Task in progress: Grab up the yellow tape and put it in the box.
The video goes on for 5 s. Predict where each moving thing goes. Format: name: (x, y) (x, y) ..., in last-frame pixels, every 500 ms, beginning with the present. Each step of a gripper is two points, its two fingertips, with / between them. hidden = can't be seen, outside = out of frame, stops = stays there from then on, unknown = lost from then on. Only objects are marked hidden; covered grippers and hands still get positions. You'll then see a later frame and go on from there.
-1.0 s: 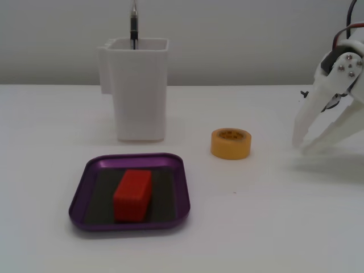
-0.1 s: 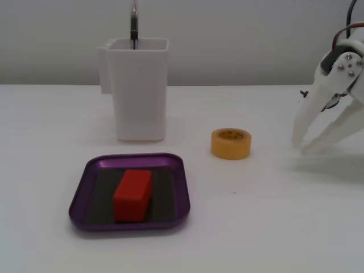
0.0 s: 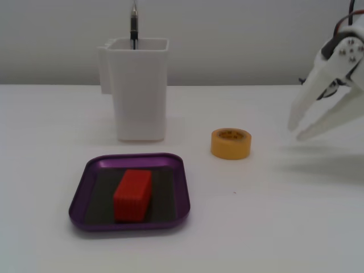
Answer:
yellow tape roll: (231, 143) (231, 143) (231, 143) (231, 144) (233, 144) (251, 143) (231, 79) (166, 121) (148, 151) (135, 165) (131, 166)
gripper: (297, 136)/(295, 134) (299, 119)/(294, 116) (272, 134)/(254, 132) (252, 133)/(236, 130) (262, 148)/(246, 145) (269, 154)/(268, 154) (241, 100)/(240, 99) (182, 136)/(181, 136) (162, 170)/(161, 170) (160, 169)/(151, 168) (155, 88)/(132, 82)

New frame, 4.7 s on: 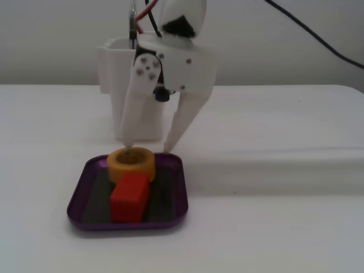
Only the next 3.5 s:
gripper: (161, 158)/(142, 155) (150, 29)/(125, 16) (234, 30)/(210, 21) (300, 115)/(278, 109) (303, 158)/(285, 148) (308, 176)/(298, 170) (309, 176)/(307, 174) (309, 176)/(307, 174)

